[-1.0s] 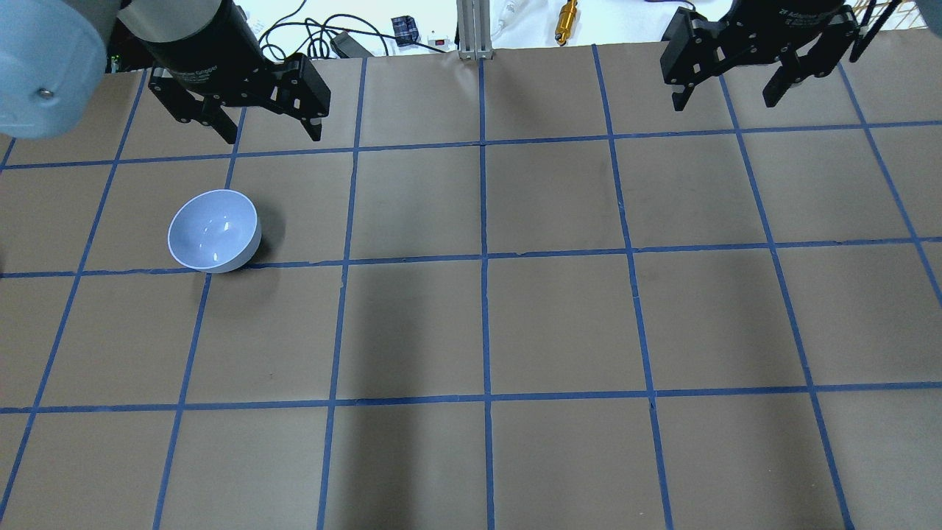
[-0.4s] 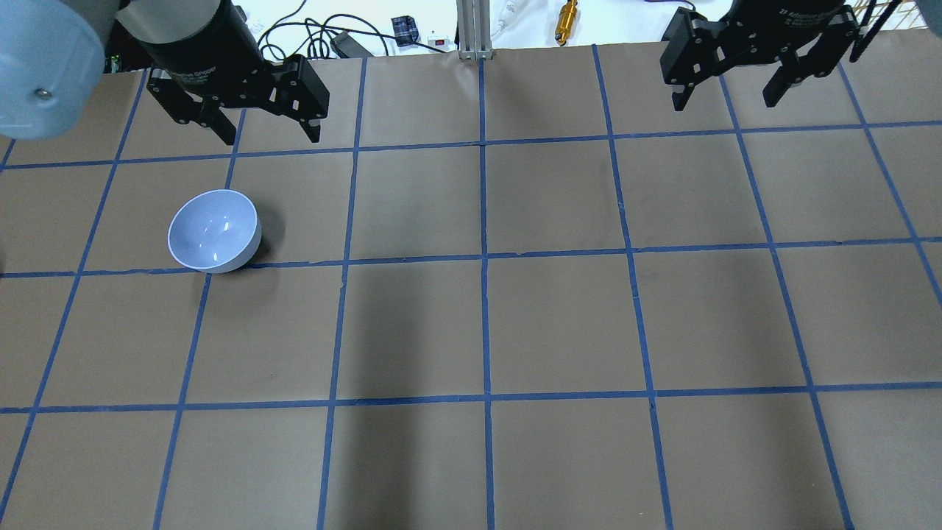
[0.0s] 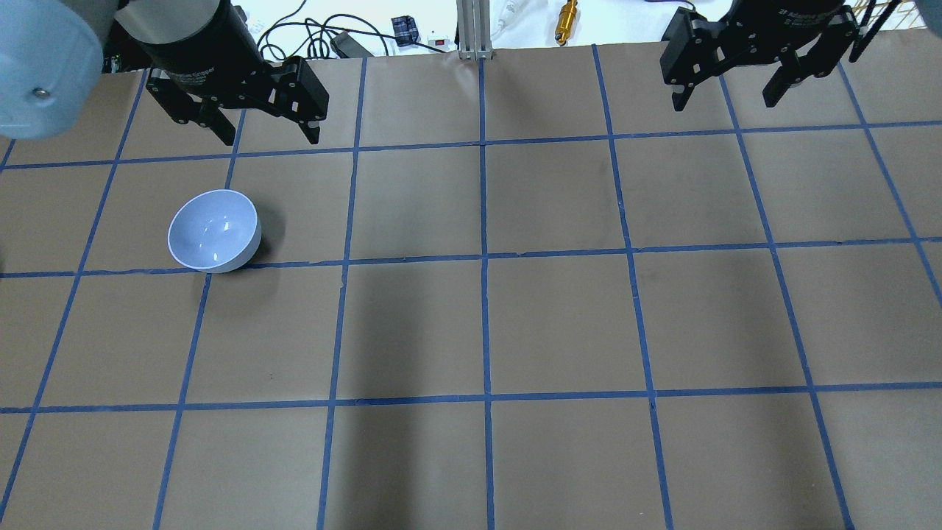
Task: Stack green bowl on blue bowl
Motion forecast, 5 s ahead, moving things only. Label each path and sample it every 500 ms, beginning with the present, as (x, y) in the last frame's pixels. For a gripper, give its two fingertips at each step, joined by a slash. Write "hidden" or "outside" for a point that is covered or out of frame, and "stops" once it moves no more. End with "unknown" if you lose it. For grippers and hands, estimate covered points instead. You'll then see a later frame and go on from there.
green bowl: hidden hidden hidden hidden hidden hidden hidden hidden hidden (0, 166) (93, 180)
robot's left gripper: (236, 140)/(313, 138) (207, 141)/(282, 147) (105, 146)/(164, 171) outside outside outside outside outside outside (9, 205)/(9, 208) (128, 212)/(128, 214)

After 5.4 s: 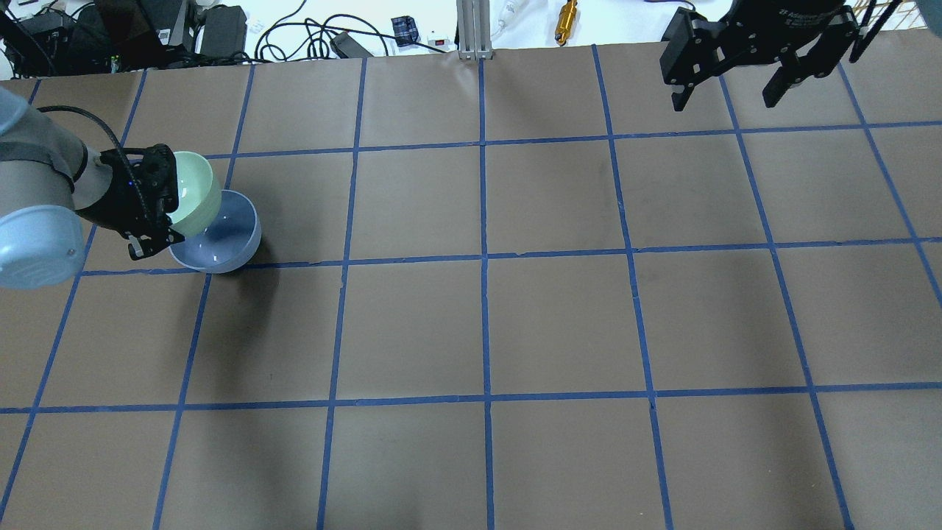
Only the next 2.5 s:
green bowl: (180, 193) (199, 219) (209, 227) stops
robot's left gripper: (179, 237)/(179, 240) (196, 255)/(196, 258) (164, 205)/(171, 249) (121, 162)/(156, 200) (177, 149)/(234, 170) (234, 151)/(305, 150)

